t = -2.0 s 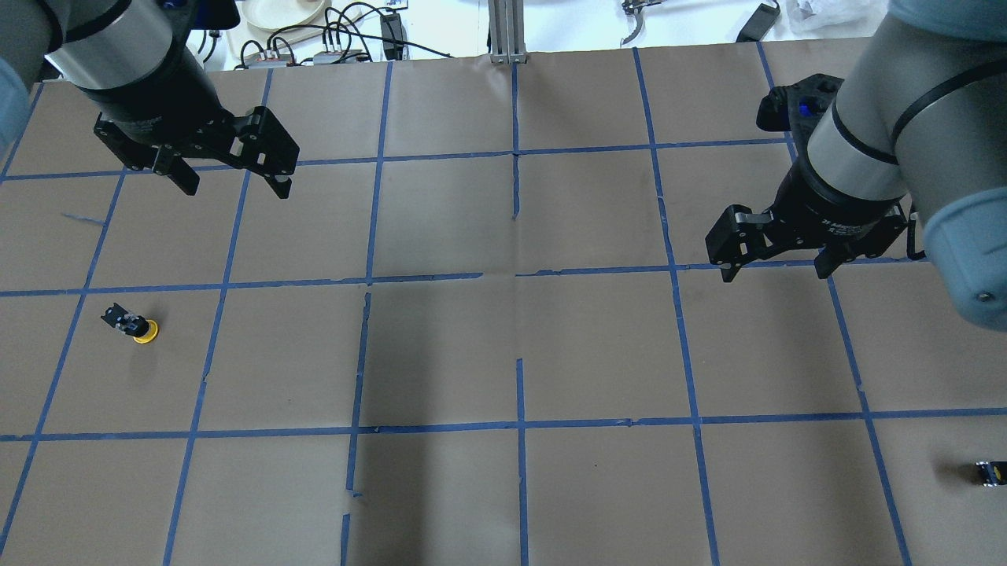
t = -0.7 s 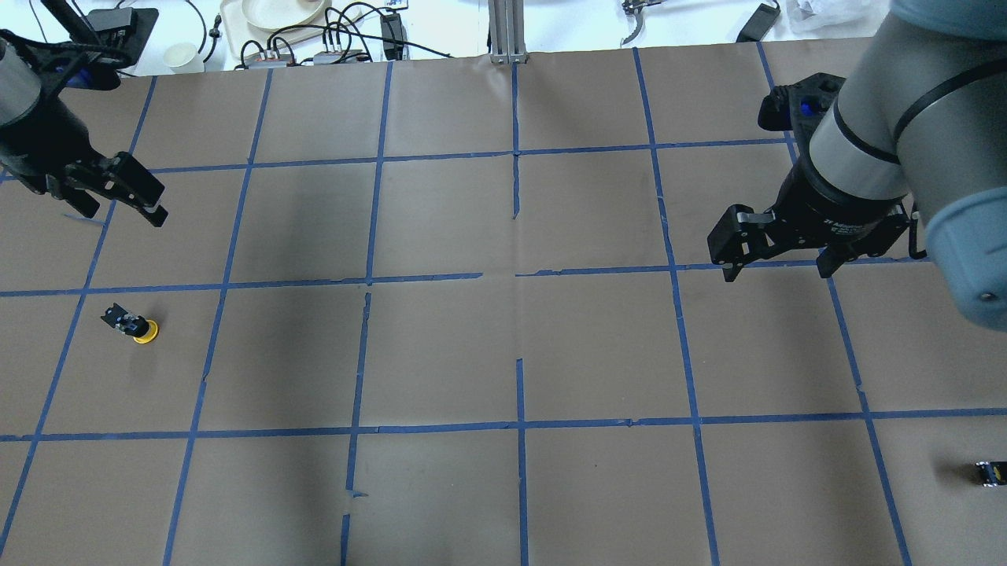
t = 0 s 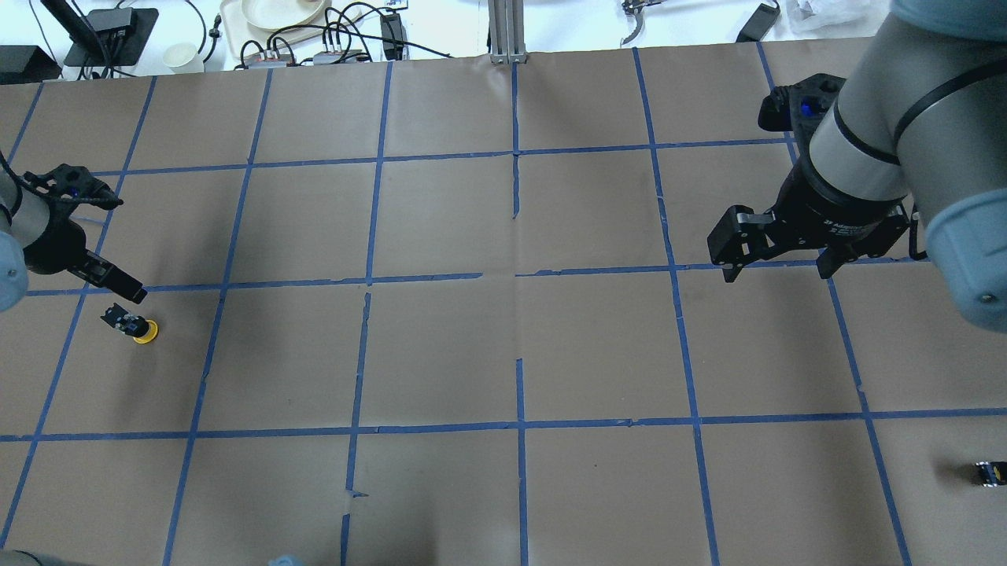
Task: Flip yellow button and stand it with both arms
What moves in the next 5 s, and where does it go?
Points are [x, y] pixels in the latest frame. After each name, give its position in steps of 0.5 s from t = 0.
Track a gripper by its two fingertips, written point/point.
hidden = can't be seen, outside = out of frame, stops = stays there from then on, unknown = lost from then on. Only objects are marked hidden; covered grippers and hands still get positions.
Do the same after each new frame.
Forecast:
yellow push button: [131, 324] [131, 324] [131, 324] [133, 312] [194, 287] [306, 258] [461, 240] [542, 196] [566, 165] stops
robot's left gripper: [93, 272]/[139, 294] [98, 302]/[140, 324] [106, 308]/[142, 327] [116, 306]/[135, 316] [157, 274]/[175, 283] [281, 252]/[298, 253] [440, 239]/[460, 228] [527, 205]/[542, 180] [548, 175]/[558, 143] stops
robot's right gripper: [731, 275]/[817, 272] [730, 275]/[817, 272] [730, 274]/[817, 272] [730, 274]/[817, 271] [729, 266]/[815, 263] [713, 239]/[794, 251] [682, 197]/[748, 243] [661, 129]/[698, 213] [645, 93]/[664, 196] [635, 107]/[650, 217] [625, 96]/[635, 204]

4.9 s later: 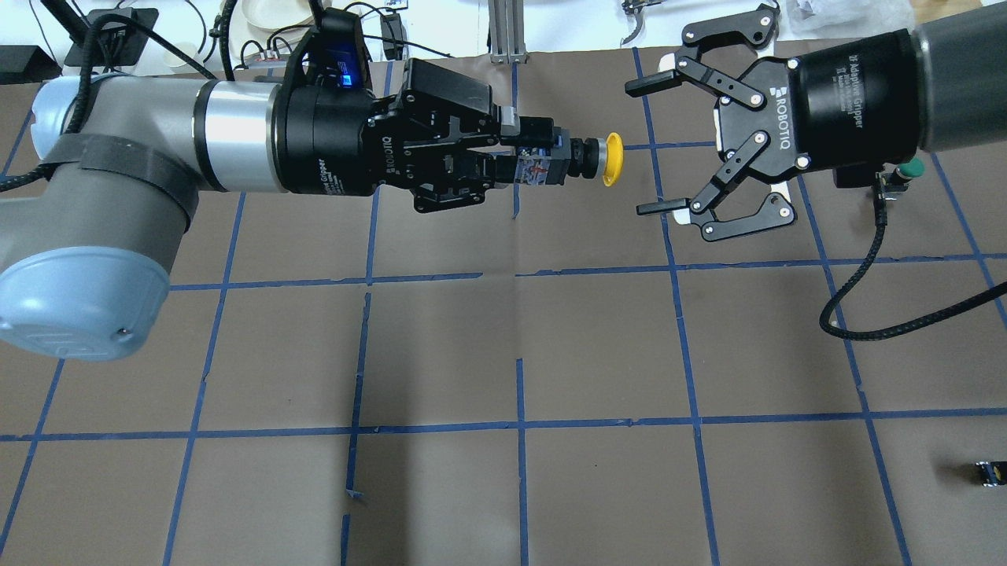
yellow push button: [568, 159] [568, 157] [568, 157] [568, 155] [568, 154] [576, 150] [584, 146] [631, 192] [698, 262] [769, 303] [829, 313]
robot's left gripper: [550, 169]/[558, 137] [550, 168]/[558, 136] [550, 168]/[559, 135] [550, 167]/[559, 134] [550, 167]/[559, 134] [550, 169]/[559, 133] [531, 184]/[548, 111] [461, 191]/[486, 126] [366, 205]/[411, 160] [231, 164]/[301, 143] [201, 173]/[286, 173]
robot's right gripper: [627, 96]/[637, 206] [609, 97]/[616, 204] [603, 98]/[610, 204] [597, 107]/[603, 209] [589, 125]/[593, 194] [588, 134]/[591, 182] [595, 130]/[598, 178] [647, 160]/[656, 204] [702, 235]/[727, 264] [763, 284]/[793, 292] [817, 298]/[843, 288]

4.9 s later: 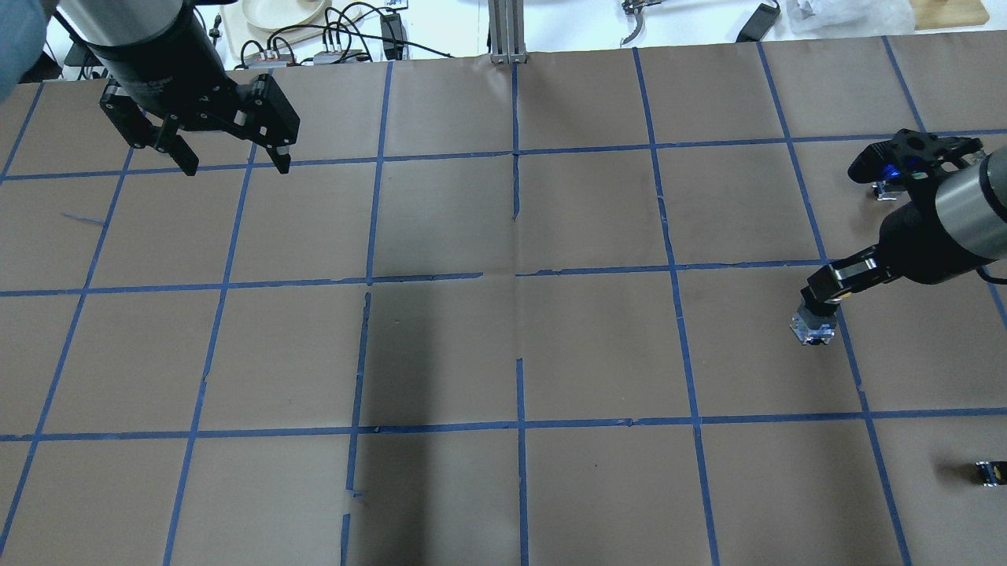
yellow push button: [817, 316] [875, 304] [919, 301] [943, 305] [947, 308] [948, 310] [946, 313] stops
robot's right gripper: [805, 298]/[833, 291] [863, 298]/[882, 281] [919, 303]/[929, 279] [939, 311]/[942, 286] [956, 317]/[956, 291] [950, 318]/[949, 292] [955, 333]/[953, 286] [973, 320]/[976, 266] [983, 298]/[993, 244] [933, 291]/[971, 251] [897, 301]/[976, 285]

